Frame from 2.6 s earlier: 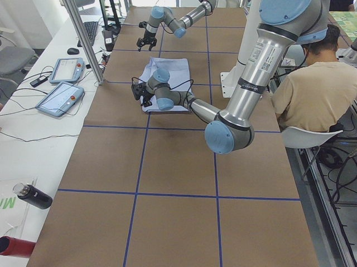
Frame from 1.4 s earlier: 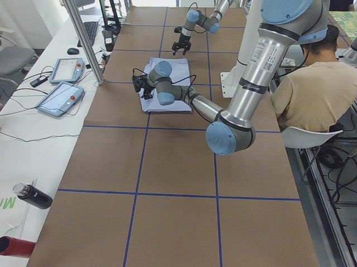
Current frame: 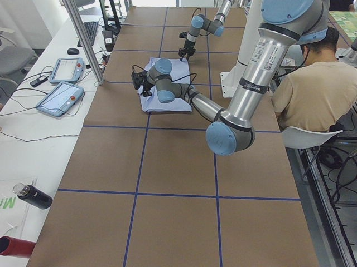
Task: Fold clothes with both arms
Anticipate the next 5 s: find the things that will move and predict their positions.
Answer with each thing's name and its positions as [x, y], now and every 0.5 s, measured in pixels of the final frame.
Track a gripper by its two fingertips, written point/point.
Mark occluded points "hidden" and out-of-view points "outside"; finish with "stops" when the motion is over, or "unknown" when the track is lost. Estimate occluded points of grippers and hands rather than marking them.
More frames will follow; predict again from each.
light blue shirt: [166, 85] [166, 85] [169, 84] [177, 82] [186, 80] [189, 80] stops
robot's left gripper: [142, 95]/[139, 86] [142, 94]/[139, 85] [143, 89]/[140, 80] [147, 83]/[145, 74] [155, 88]/[153, 77] [170, 103]/[165, 93] [186, 106]/[181, 97] [186, 107]/[184, 97] [189, 110]/[187, 101] [189, 112]/[187, 102] [189, 112]/[187, 103]
robot's right gripper: [181, 61]/[187, 60] [183, 61]/[184, 61] [187, 58]/[187, 58] [212, 60]/[212, 60] [226, 61]/[229, 60] [207, 54]/[215, 53] [185, 54]/[193, 54] [181, 55]/[189, 55] [179, 54]/[187, 54] stops

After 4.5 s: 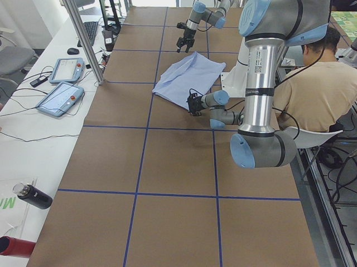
light blue shirt: [189, 80] [189, 80] [189, 80] [186, 80] [181, 81] [176, 81] [174, 83] [171, 84] [168, 86] stops
robot's left gripper: [189, 112]/[187, 102] [189, 112]/[187, 104] [188, 108]/[188, 108] [183, 102]/[183, 102] [156, 94]/[156, 94] [135, 94]/[135, 94] [128, 94]/[128, 93] [131, 92]/[132, 83] [143, 91]/[145, 82] stops
robot's right gripper: [178, 53]/[186, 53] [178, 53]/[186, 53] [178, 53]/[186, 53] [178, 53]/[186, 53] [178, 53]/[186, 53] [178, 52]/[186, 52] [178, 52]/[186, 52] [182, 59]/[189, 59] [192, 70]/[195, 64] [195, 72]/[195, 64] [193, 75]/[193, 66]

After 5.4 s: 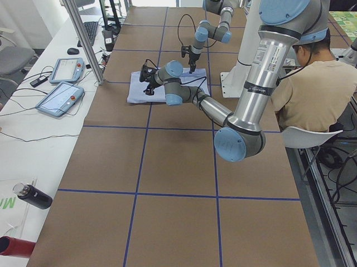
robot's left gripper: [145, 92]/[146, 82] [145, 90]/[147, 80] [145, 89]/[147, 80] [145, 88]/[147, 79] [146, 88]/[147, 78] [146, 87]/[147, 77] [146, 87]/[148, 77] [147, 87]/[148, 77] [147, 88]/[149, 77] [149, 86]/[149, 75] [165, 84]/[162, 73]
robot's right gripper: [191, 74]/[190, 65] [185, 68]/[184, 59] [185, 64]/[185, 56] [187, 67]/[192, 62] [193, 71]/[200, 68] [195, 73]/[202, 71] [196, 74]/[201, 72] [195, 74]/[200, 72] [196, 73]/[197, 73] [196, 72]/[197, 72] [200, 71]/[200, 71]

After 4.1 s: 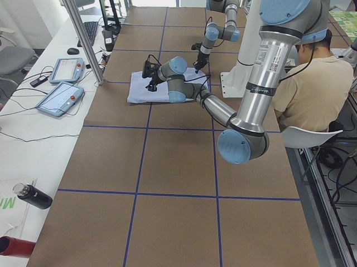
light blue shirt: [168, 86] [170, 85] [171, 85] [172, 84] [173, 83] [173, 83] [173, 83] [173, 83] [173, 82] [176, 82] [181, 82]
robot's left gripper: [147, 88]/[149, 77] [150, 85]/[150, 74] [172, 86]/[169, 75] [199, 95]/[194, 86] [210, 99]/[206, 90] [213, 99]/[209, 92] [215, 99]/[213, 95] [213, 97]/[213, 97] [212, 91]/[212, 91] [217, 78]/[217, 78] [224, 71]/[224, 71]
robot's right gripper: [196, 73]/[197, 73] [197, 72]/[197, 72] [201, 70]/[201, 70] [202, 70]/[203, 70] [203, 70]/[203, 70] [203, 70]/[203, 70] [203, 70]/[203, 70] [203, 70]/[203, 70] [203, 70]/[203, 70] [206, 65]/[206, 65] [213, 58]/[214, 58]

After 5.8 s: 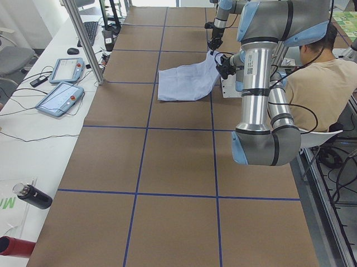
light blue shirt: [189, 81] [185, 82] [181, 82] [178, 82] [175, 82] [174, 82] [172, 82] [171, 81] [171, 81] [168, 81] [166, 81]
robot's left gripper: [221, 68]/[221, 67] [202, 69]/[202, 69] [184, 74]/[184, 74] [168, 83]/[168, 82] [163, 89]/[163, 89] [157, 92]/[157, 92] [151, 97]/[148, 89] [147, 95]/[144, 86] [144, 94]/[141, 85] [144, 96]/[142, 87] [142, 97]/[140, 88]
robot's right gripper: [211, 55]/[211, 55] [196, 59]/[196, 59] [185, 61]/[186, 61] [176, 64]/[177, 64] [167, 70]/[167, 70] [161, 70]/[161, 69] [150, 67]/[157, 64] [154, 71]/[163, 67] [160, 76]/[164, 75] [148, 74]/[148, 74] [142, 64]/[142, 64]

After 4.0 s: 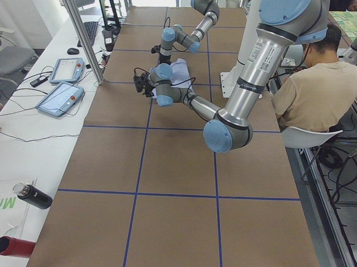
robot's left gripper: [144, 94]/[141, 85] [144, 96]/[141, 87] [143, 97]/[140, 88] [139, 109]/[139, 99] [130, 134]/[136, 124] [122, 158]/[134, 144] [123, 173]/[135, 157] [130, 181]/[140, 163] [133, 176]/[143, 158] [141, 176]/[151, 159] [143, 176]/[153, 159]
robot's right gripper: [160, 76]/[164, 75] [149, 75]/[149, 75] [142, 65]/[142, 65] [142, 50]/[142, 50] [146, 30]/[146, 30] [158, 19]/[158, 19] [167, 11]/[167, 9] [170, 6]/[170, 2] [169, 7]/[169, 4] [168, 7]/[168, 3] [171, 7]/[171, 4]

